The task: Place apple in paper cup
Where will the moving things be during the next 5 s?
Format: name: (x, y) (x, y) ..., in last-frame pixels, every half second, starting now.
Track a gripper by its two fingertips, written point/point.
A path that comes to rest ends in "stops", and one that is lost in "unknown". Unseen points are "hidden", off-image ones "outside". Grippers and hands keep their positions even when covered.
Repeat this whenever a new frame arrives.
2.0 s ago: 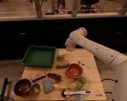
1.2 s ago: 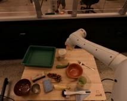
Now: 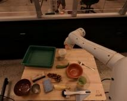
small red apple: (67, 47) (66, 46) (65, 46) (65, 46) (64, 47) (64, 47) (64, 46) (63, 47) (63, 51) (63, 52) (63, 52)
robot's right gripper: (67, 46)/(66, 46) (66, 46)/(65, 45) (65, 46)/(64, 46) (64, 47)/(63, 46) (63, 47)/(63, 47) (63, 48)/(62, 47) (65, 49)/(60, 45) (67, 51)/(58, 43) (68, 51)/(58, 43) (68, 50)/(59, 42) (69, 50)/(59, 42)

